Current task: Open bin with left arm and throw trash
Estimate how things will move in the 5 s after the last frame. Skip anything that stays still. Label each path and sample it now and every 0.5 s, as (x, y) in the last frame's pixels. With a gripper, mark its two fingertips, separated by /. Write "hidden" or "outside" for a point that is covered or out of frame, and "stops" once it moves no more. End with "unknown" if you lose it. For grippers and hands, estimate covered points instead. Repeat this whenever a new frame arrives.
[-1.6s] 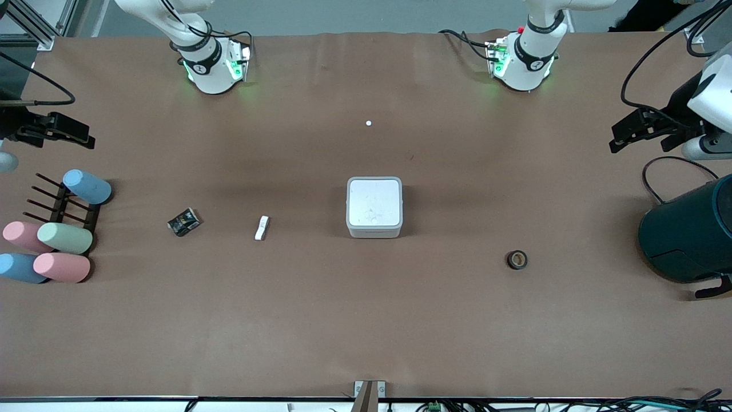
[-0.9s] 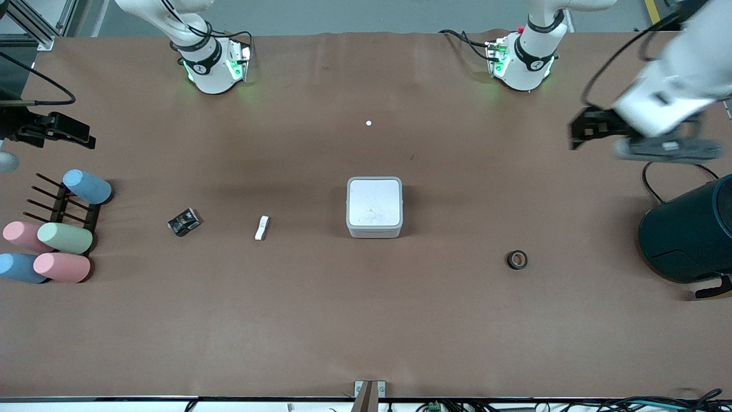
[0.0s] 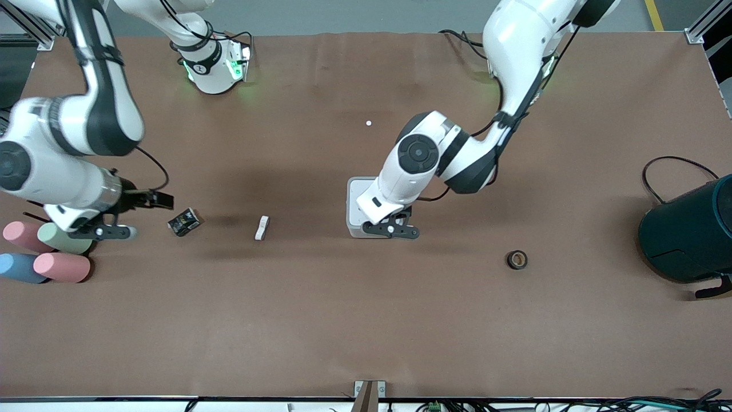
small black carton: (184, 222) (184, 222) (184, 222) (184, 222) (186, 221) (190, 221) (192, 227) (302, 218) (359, 215) stops
robot's left gripper: (377, 218)/(378, 218) (375, 221)/(375, 221) (375, 221)/(375, 221) (374, 221)/(375, 221) (375, 221)/(376, 221) (442, 234)/(443, 234) (509, 265)/(522, 268) (501, 261)/(532, 268) (499, 256)/(529, 262) (504, 257)/(526, 262) (493, 265)/(509, 268)
robot's right gripper: (136, 207)/(171, 207) (167, 217)/(198, 216) (162, 219)/(192, 220) (163, 219)/(191, 222) (171, 223)/(190, 225) (179, 223)/(191, 225) (184, 227)/(196, 233) (288, 214)/(299, 224) (354, 212)/(363, 222) (359, 206)/(366, 214) (352, 203)/(365, 217)

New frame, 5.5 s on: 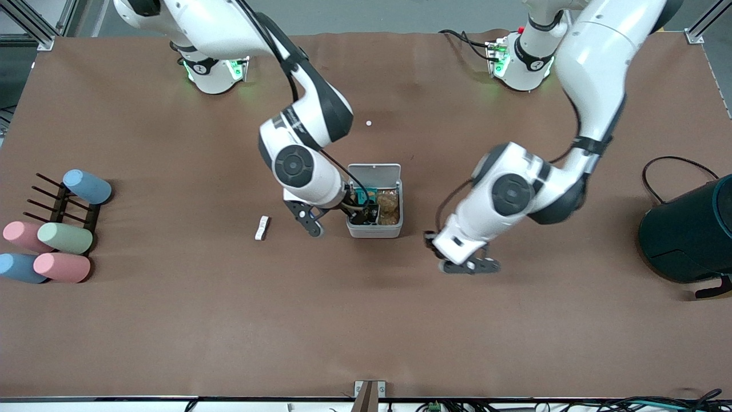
small white stick: (262, 228) (262, 228) (262, 228) (262, 228) (262, 228) (264, 228) (276, 227) (311, 222) (346, 218) (379, 214) hidden
robot's left gripper: (434, 248)/(450, 248) (385, 218)/(401, 217) (380, 214)/(397, 212) (377, 218)/(409, 214) (470, 245)/(507, 238) (563, 209)/(608, 205) (597, 152)/(645, 149) (609, 151)/(658, 149) (618, 151)/(666, 150) (613, 156)/(661, 155) (617, 157)/(664, 155)
robot's right gripper: (338, 191)/(359, 214) (271, 205)/(299, 224) (247, 222)/(273, 237) (252, 225)/(271, 234) (258, 224)/(268, 228) (262, 225)/(266, 227) (277, 222)/(281, 224) (347, 199)/(351, 202) (378, 209)/(382, 212) (384, 208)/(387, 210) (382, 202)/(394, 210)

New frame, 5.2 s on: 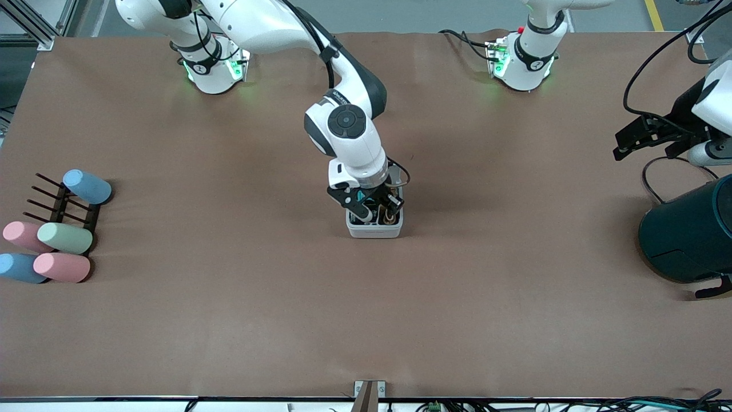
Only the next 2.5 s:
robot's right gripper: (381, 203)/(394, 212) (350, 204)/(363, 215) (218, 184)/(235, 195) (86, 143)/(109, 146) (54, 134)/(90, 131) (35, 134)/(85, 129)

